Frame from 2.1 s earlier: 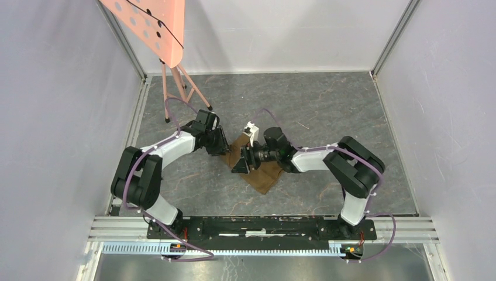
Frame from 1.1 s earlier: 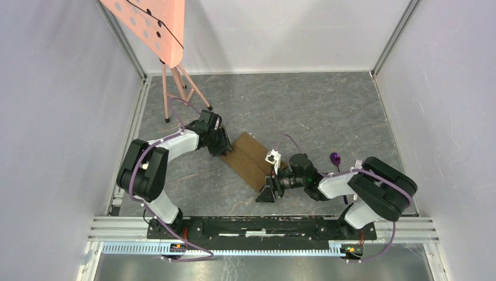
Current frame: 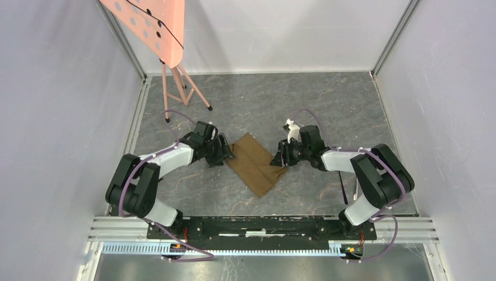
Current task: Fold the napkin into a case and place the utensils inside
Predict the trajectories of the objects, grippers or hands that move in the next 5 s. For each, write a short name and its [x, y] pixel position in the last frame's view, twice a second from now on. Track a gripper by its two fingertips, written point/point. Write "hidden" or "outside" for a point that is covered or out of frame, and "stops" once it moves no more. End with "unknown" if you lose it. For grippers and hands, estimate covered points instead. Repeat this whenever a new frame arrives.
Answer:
robot's left gripper: [223, 163]/[234, 157] [233, 142]/[246, 138] [240, 180]/[256, 181] [261, 191]/[276, 194] [263, 192]/[273, 196] [266, 193]/[266, 193] [265, 186]/[265, 186] [264, 186]/[264, 186] [264, 186]/[264, 186] [264, 184]/[276, 188] [245, 164]/[247, 163]
robot's right gripper: [270, 164]/[276, 162] [263, 184]/[270, 181] [288, 159]/[304, 157] [295, 167]/[311, 166] [295, 169]/[312, 167] [292, 171]/[307, 168] [273, 166]/[281, 169] [264, 166]/[271, 171] [267, 160]/[269, 162] [269, 159]/[269, 159] [267, 157]/[267, 157]

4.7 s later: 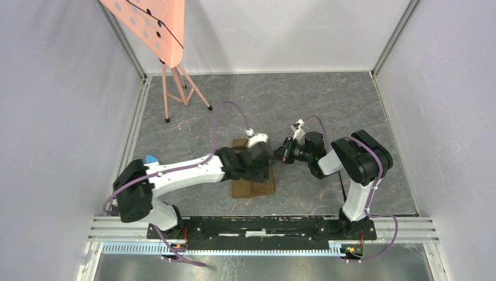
brown cloth napkin: [253, 168] [252, 168] [251, 167] [249, 166] [247, 166] stops
robot's left gripper: [257, 176]/[268, 177] [242, 160]/[242, 160] [247, 158]/[247, 158] [247, 158]/[247, 158] [229, 160]/[236, 157] [234, 164]/[235, 164] [236, 164]/[236, 164] [231, 167]/[234, 166] [228, 171]/[240, 166] [232, 173]/[236, 172] [241, 175]/[242, 174]
robot's right gripper: [267, 157]/[267, 157] [267, 155]/[267, 155] [259, 151]/[259, 151] [246, 153]/[246, 153] [246, 153]/[246, 153] [243, 155]/[243, 155] [237, 156]/[237, 156] [238, 157]/[238, 157] [237, 157]/[237, 157] [233, 158]/[236, 158] [240, 158]/[249, 153]

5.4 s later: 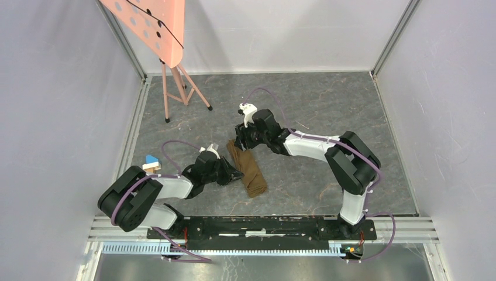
robot's left gripper: [242, 175]/[243, 174] [241, 175]/[242, 175] [241, 175]/[242, 174] [241, 175]/[242, 175] [240, 175]/[241, 175] [219, 164]/[231, 155] [215, 156]/[226, 154] [230, 150]/[235, 151] [233, 151]/[236, 152] [232, 149]/[233, 149] [231, 150]/[231, 150]
robot's right gripper: [235, 144]/[243, 139] [231, 148]/[239, 143] [230, 149]/[236, 144] [229, 149]/[235, 144] [233, 146]/[233, 146] [235, 147]/[235, 147] [238, 148]/[238, 148] [238, 147]/[238, 147] [238, 147]/[238, 147] [238, 147]/[238, 147] [237, 156]/[237, 156]

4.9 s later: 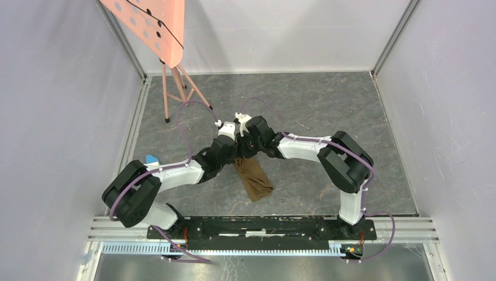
robot's left gripper: [231, 150]/[231, 150] [230, 150]/[230, 150] [229, 150]/[229, 150] [223, 151]/[223, 151] [223, 152]/[223, 152] [224, 153]/[224, 153] [223, 154]/[223, 154] [220, 155]/[220, 155] [219, 157]/[219, 157] [216, 161]/[222, 160] [205, 166]/[210, 161]
robot's right gripper: [236, 155]/[236, 155] [239, 158]/[239, 158] [233, 156]/[233, 156] [232, 159]/[234, 157] [230, 159]/[233, 155] [231, 156]/[231, 156] [222, 154]/[222, 154] [223, 160]/[226, 158] [224, 159]/[225, 159] [222, 162]/[222, 162] [223, 163]/[223, 163]

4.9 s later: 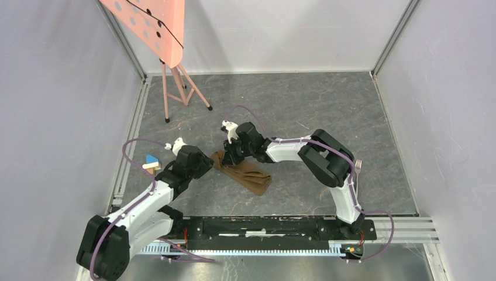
brown cloth napkin: [243, 173] [241, 176] [236, 184] stops
robot's left gripper: [205, 166]/[212, 161] [213, 165]/[214, 164] [211, 166]/[214, 164] [213, 171]/[215, 170] [218, 169]/[219, 168] [216, 169]/[217, 168] [213, 164]/[214, 163] [214, 160]/[216, 159] [224, 155]/[224, 155] [219, 162]/[224, 159] [214, 186]/[221, 180]
robot's right gripper: [223, 163]/[223, 163] [221, 166]/[221, 166] [222, 169]/[224, 167] [227, 164]/[227, 164] [222, 165]/[222, 165] [225, 163]/[228, 162] [227, 162]/[227, 162] [224, 163]/[224, 163] [226, 164]/[226, 164] [229, 166]/[233, 162] [228, 188]/[236, 173]

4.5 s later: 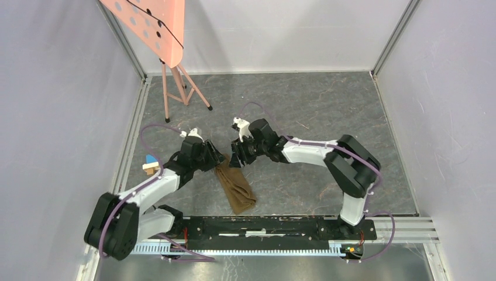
brown cloth napkin: [235, 185] [235, 185] [235, 184] [239, 178] [241, 171] stops
robot's left gripper: [217, 161]/[225, 158] [215, 188]/[221, 182] [221, 189]/[224, 185] [230, 177]/[231, 175] [232, 174]/[234, 171] [233, 174]/[234, 173] [233, 174]/[233, 174] [232, 174]/[232, 174] [232, 174]/[232, 174] [221, 171]/[223, 168] [230, 162]/[230, 162]
robot's right gripper: [229, 166]/[235, 161] [229, 189]/[236, 173] [232, 190]/[238, 178] [239, 175]/[244, 168] [240, 178]/[248, 166] [242, 174]/[245, 168] [242, 173]/[242, 173] [238, 176]/[238, 176] stops

